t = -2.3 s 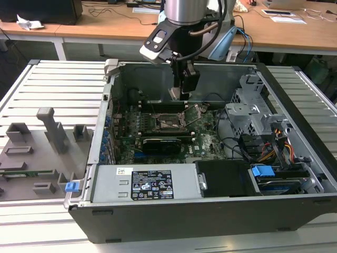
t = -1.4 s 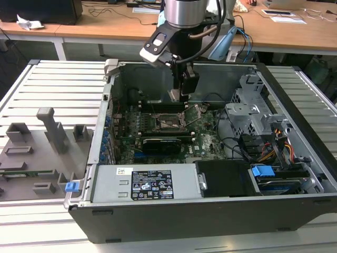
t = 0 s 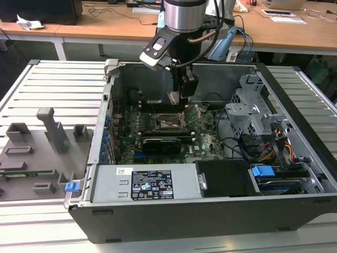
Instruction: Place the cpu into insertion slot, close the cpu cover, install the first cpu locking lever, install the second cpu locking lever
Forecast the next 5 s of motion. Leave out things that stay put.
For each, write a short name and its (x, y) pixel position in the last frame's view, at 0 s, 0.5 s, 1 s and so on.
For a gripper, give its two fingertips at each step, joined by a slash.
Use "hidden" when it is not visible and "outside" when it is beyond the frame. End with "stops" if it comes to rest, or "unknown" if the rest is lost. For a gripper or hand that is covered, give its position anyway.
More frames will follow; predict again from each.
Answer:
square silver CPU: (176, 98) (176, 99) (176, 100) (176, 101) (176, 101) (176, 103) (176, 104) (175, 105) (175, 106) (175, 107) (175, 109)
gripper: (183, 104)/(178, 93) (183, 105)/(178, 94) (182, 106)/(177, 95) (182, 107)/(177, 96) (182, 107)/(177, 96) (182, 109)/(177, 98) (181, 110)/(177, 99) (181, 111)/(178, 100) (181, 111)/(177, 100) (180, 113)/(177, 102) (179, 117)/(177, 106)

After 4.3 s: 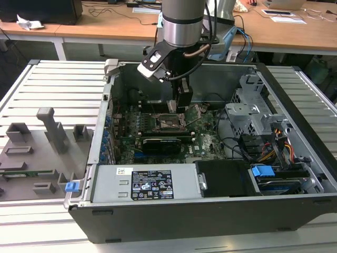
square silver CPU: (175, 106) (175, 109) (174, 111) (174, 112) (173, 113) (173, 114) (173, 116) (172, 116) (171, 116) stops
gripper: (180, 113)/(177, 102) (180, 116)/(177, 104) (178, 119)/(176, 107) (178, 119)/(176, 108) (177, 120)/(175, 109) (176, 122)/(175, 111) (176, 123)/(174, 112) (175, 123)/(174, 112) (173, 124)/(172, 113) stops

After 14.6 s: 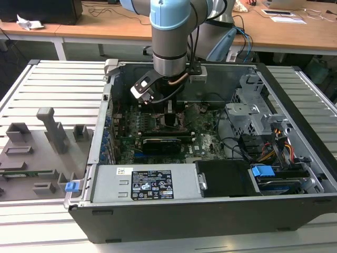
gripper: (170, 128)/(170, 117) (170, 128)/(170, 117) (170, 128)/(170, 116) (170, 126)/(170, 115) (170, 123)/(170, 119) (170, 120)/(170, 120) stops

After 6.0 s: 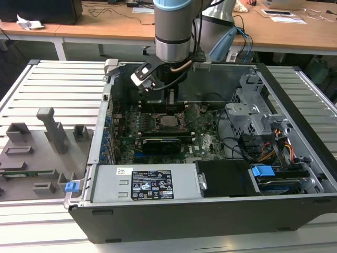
gripper: (171, 115)/(171, 115) (171, 114)/(171, 114) (171, 113)/(171, 113) (171, 112)/(171, 112) (171, 111)/(171, 111) (171, 111)/(171, 110) (171, 110)/(171, 110) (171, 110)/(171, 109) (171, 109)/(171, 108) (173, 108)/(173, 108) (178, 108)/(178, 108)

